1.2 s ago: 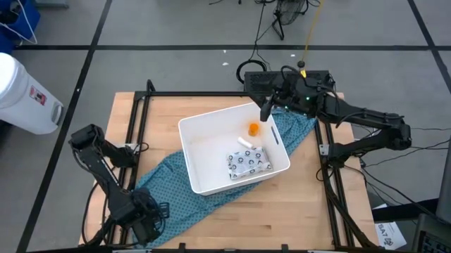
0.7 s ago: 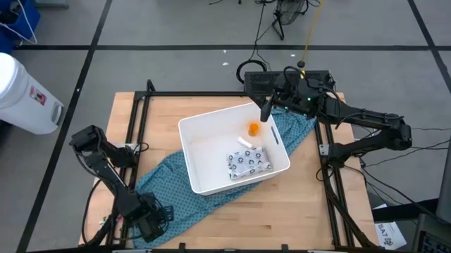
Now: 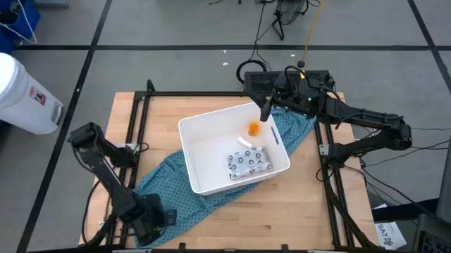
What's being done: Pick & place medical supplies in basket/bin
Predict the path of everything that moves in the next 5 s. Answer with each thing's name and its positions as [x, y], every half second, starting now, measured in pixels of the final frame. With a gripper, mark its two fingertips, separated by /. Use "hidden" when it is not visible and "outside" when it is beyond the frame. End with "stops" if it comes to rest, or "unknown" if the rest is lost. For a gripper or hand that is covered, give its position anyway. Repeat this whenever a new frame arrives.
dark blue bandage roll: hidden [159, 143] [198, 132] [226, 133] [225, 139] [219, 140] stops
robot's left gripper: [162, 224]/[164, 224] [166, 154]/[168, 154] [200, 135]/[201, 136] [219, 146]/[222, 149] [226, 131]/[233, 138] [194, 99]/[198, 113] [171, 108]/[172, 121] [164, 116]/[167, 127] [163, 126]/[164, 138] [172, 137]/[170, 150] [178, 136]/[177, 150]
robot's right gripper: [247, 90]/[252, 82] [247, 90]/[252, 81] [247, 90]/[252, 82] [247, 91]/[252, 83] [250, 92]/[255, 83] [275, 89]/[280, 81] [287, 106]/[290, 99] [289, 121]/[292, 113] [287, 132]/[289, 125] [281, 146]/[281, 137] [280, 146]/[281, 138]

